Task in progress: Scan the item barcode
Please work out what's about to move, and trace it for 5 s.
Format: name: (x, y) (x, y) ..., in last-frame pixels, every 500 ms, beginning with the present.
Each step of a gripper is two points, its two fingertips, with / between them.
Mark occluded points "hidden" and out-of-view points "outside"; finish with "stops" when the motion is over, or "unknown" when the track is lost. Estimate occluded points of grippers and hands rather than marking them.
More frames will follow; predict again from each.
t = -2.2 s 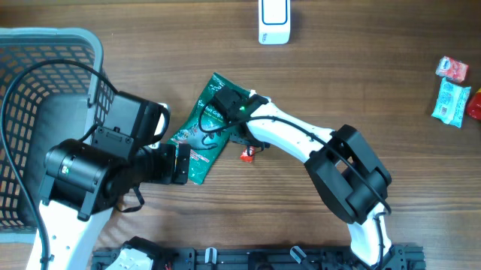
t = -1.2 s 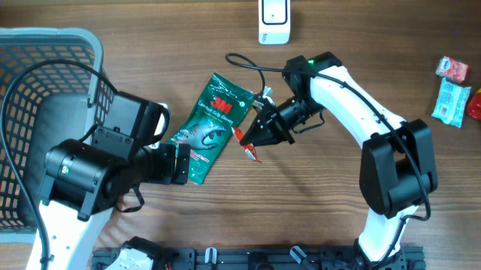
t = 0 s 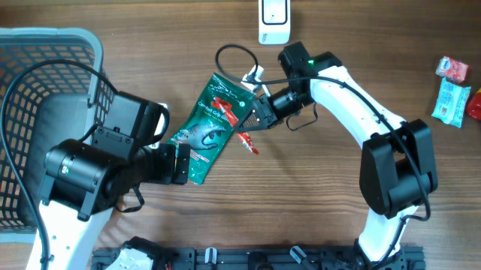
red stick sachet: (237, 126) (283, 79) (307, 61) (331, 43) (356, 25) (474, 67) (468, 78) stops
green 3M gloves packet: (210, 127) (210, 127) (210, 127) (210, 127) (210, 127) (210, 127) (210, 127) (209, 128) (208, 129) (224, 134) (250, 141)
robot's right gripper: (236, 129)/(236, 129) (286, 71)/(287, 71) (301, 3)/(302, 3) outside (380, 9)/(380, 9) outside (433, 55)/(460, 79) (275, 64)/(307, 81) (203, 123)/(235, 136) (219, 135)/(220, 135) (269, 138)/(270, 138)

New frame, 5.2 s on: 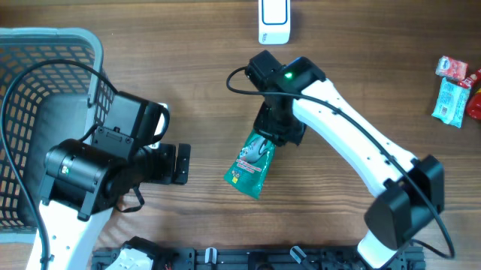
green 3M gloves packet: (261, 144) (264, 130) (259, 124) (255, 120) (255, 121) (254, 119) (247, 114) (238, 105) (239, 96) (242, 101) (224, 89)
robot's left gripper: (137, 155)/(184, 160) (133, 160)/(180, 165) (133, 125)/(182, 131) (164, 108)/(210, 116) (165, 108)/(210, 117) (165, 108)/(210, 117) (171, 111)/(216, 120) (201, 100)/(240, 114) (215, 84)/(248, 99) (238, 84)/(239, 84) (199, 69)/(199, 69)
robot's right gripper: (275, 140)/(275, 140) (278, 136)/(278, 136) (279, 134)/(279, 134) (276, 130)/(276, 129) (276, 134)/(276, 134) (276, 133)/(276, 133) (268, 129)/(268, 129) (255, 128)/(255, 128) (269, 111)/(269, 110) (269, 118)/(268, 114) (271, 104)/(294, 86)

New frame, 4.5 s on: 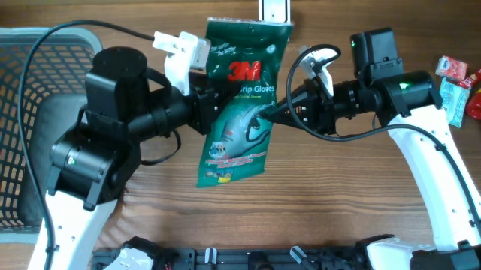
green 3M gloves packet: (242, 101) (224, 89) (211, 83) (213, 93) (211, 103) (207, 109) (208, 110) (212, 102) (215, 84) (226, 75) (238, 67)
robot's left gripper: (238, 84)/(239, 84) (199, 69)/(199, 69) (180, 69)/(180, 69) (178, 90)/(178, 89) (169, 101)/(169, 101) (169, 101)/(169, 100) (181, 94)/(181, 94) (178, 94)/(179, 93) (162, 112)/(171, 68) (141, 134)/(169, 99) (122, 182)/(157, 160)
robot's right gripper: (269, 118)/(268, 114) (271, 104)/(294, 86) (274, 117)/(298, 86) (258, 133)/(283, 86) (221, 129)/(244, 84) (219, 122)/(244, 78) (207, 136)/(225, 94) (221, 112)/(222, 109) (240, 97)/(241, 96) (278, 76)/(278, 75) (277, 92)/(277, 92)

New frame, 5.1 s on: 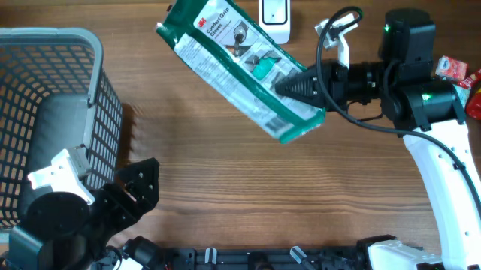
green 3M gloves packet: (240, 66) (257, 20) (265, 1) (302, 21) (363, 55) (425, 89) (419, 89) (415, 89) stops
robot's right gripper: (277, 87)/(277, 86) (268, 23)/(268, 22) (271, 1)/(271, 1) (285, 8)/(285, 8) (394, 39)/(394, 39) (409, 97)/(445, 106) (402, 58)/(447, 74) (420, 104)/(462, 125) (398, 98)/(437, 112) (404, 85)/(445, 92) (401, 135)/(433, 127)

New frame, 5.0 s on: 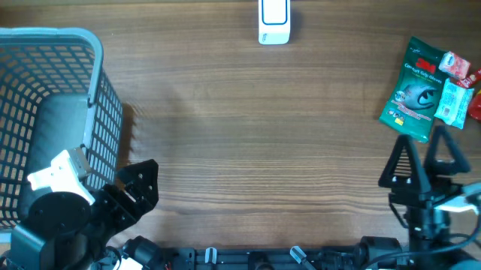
robot's left gripper: (120, 185)/(156, 163) (120, 185)/(156, 163) (120, 185)/(156, 163) (120, 185)/(156, 163) (120, 185)/(156, 163) (120, 180)/(155, 157) (104, 131)/(152, 149) (136, 132)/(174, 137) (131, 145)/(167, 141) stops
robot's right gripper: (403, 134)/(437, 126) (382, 134)/(417, 125) (367, 130)/(400, 128) (366, 132)/(399, 141) stops

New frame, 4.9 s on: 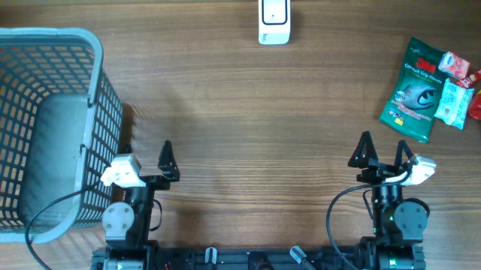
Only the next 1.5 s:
robot's right gripper: (366, 133)/(400, 141) (352, 137)/(393, 137) stops

